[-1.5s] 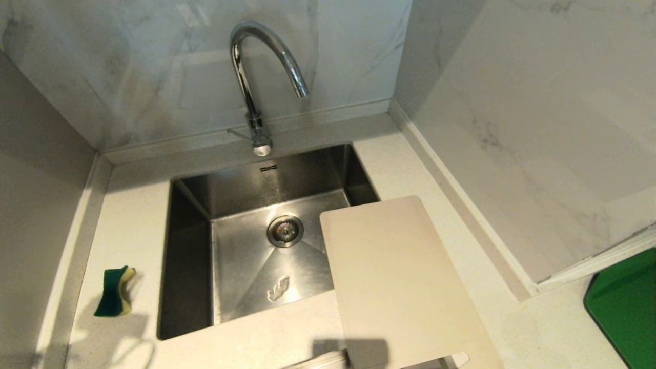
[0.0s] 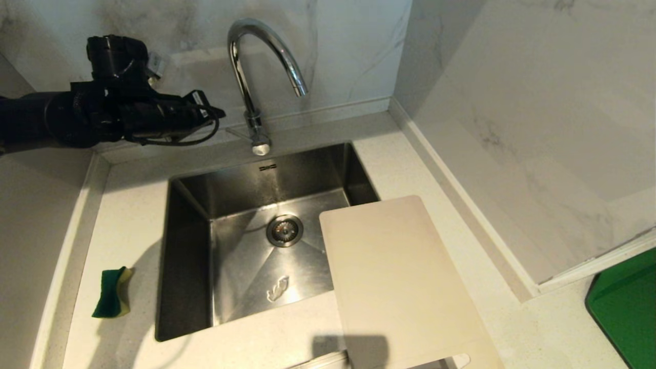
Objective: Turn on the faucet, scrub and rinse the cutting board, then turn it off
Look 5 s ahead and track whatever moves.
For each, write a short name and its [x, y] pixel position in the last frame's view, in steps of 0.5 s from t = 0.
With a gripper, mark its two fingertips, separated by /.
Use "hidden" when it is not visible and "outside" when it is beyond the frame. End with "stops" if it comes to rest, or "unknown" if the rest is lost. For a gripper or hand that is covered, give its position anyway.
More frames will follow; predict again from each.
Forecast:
robot's left gripper: [210, 122]/[222, 115] [213, 129]/[243, 115] [206, 142]/[241, 118] [221, 147]/[253, 118] [217, 153]/[250, 125] [213, 154]/[247, 129] [203, 150]/[238, 127] [203, 151]/[238, 130] [201, 156]/[236, 135] [197, 162]/[232, 139] [202, 171]/[235, 146]

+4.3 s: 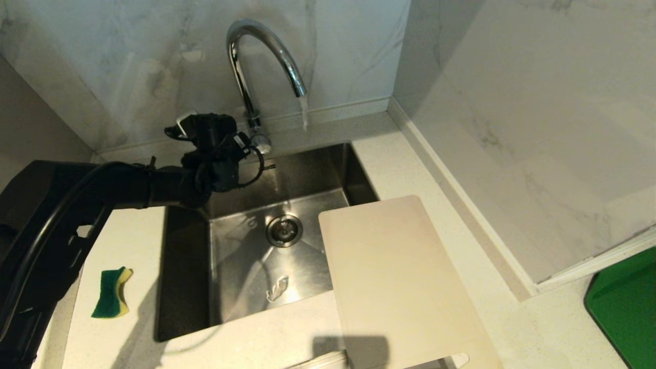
robot's left gripper: [200, 162]/[234, 139] [198, 165]/[233, 142] [201, 169]/[235, 144] [191, 141]/[228, 113] [122, 70]/[168, 31] [100, 78]/[128, 62] [88, 124]/[89, 124] [108, 187]/[109, 187] [126, 233]/[127, 232] [110, 267]/[133, 261] [74, 284]/[119, 273]

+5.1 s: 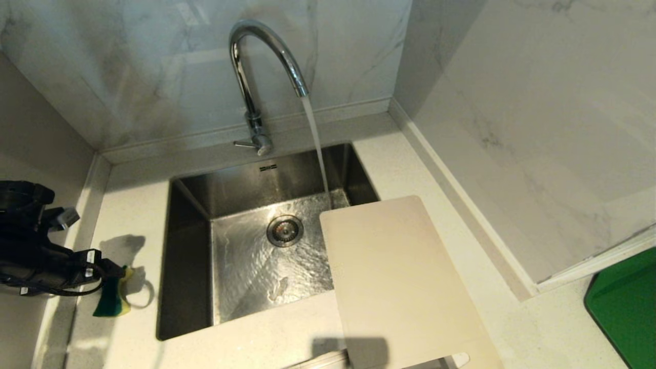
green and yellow sponge: [114, 292] [114, 292] [108, 287] [91, 261] [54, 203] hidden hidden hidden hidden hidden hidden
robot's left gripper: [74, 287]/[121, 276] [83, 294]/[131, 281] [106, 288]/[112, 286] [97, 268]/[98, 267] [39, 188]/[40, 188] outside outside outside outside stops

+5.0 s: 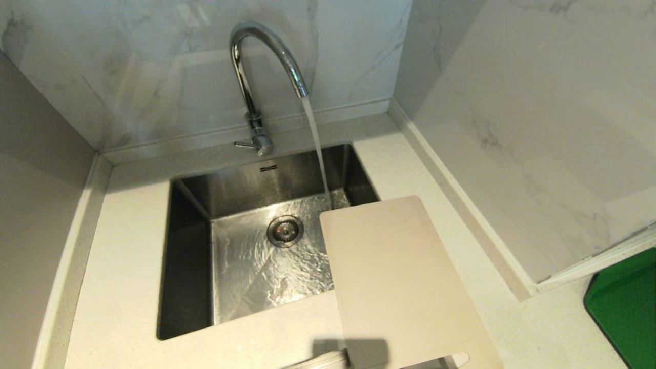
robot's right gripper: outside outside [593, 253]/[595, 252] [537, 258]/[538, 258] [515, 290]/[516, 289] [454, 340]/[473, 313] outside/[464, 330] outside/[463, 330] outside/[445, 342] outside/[437, 368] outside

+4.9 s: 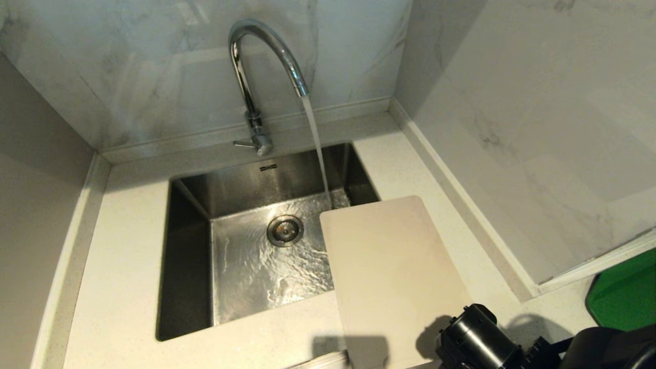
beige cutting board: [400, 291] [400, 291] [400, 291] [400, 291] [399, 290] [398, 289] [397, 289] [392, 294] [407, 296] [427, 298] [445, 299]

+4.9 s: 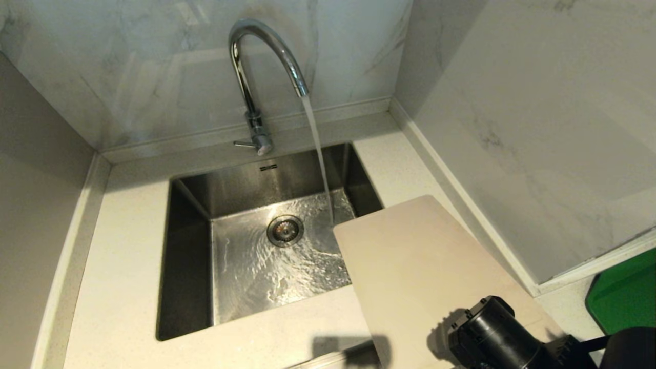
beige cutting board: [444, 299] [454, 299] [465, 298] [475, 296] [484, 290] [482, 288] [474, 287] [440, 280] [394, 262] [349, 270] [320, 275]
robot's right gripper: outside outside/[487, 360] [501, 351]/[495, 341] [509, 328]/[504, 320] [523, 313]/[518, 306] [533, 306]/[528, 298] [520, 312]/[515, 305] [490, 309]/[486, 302] [442, 279]/[439, 272] [405, 278]/[402, 272] [383, 270]/[379, 265]

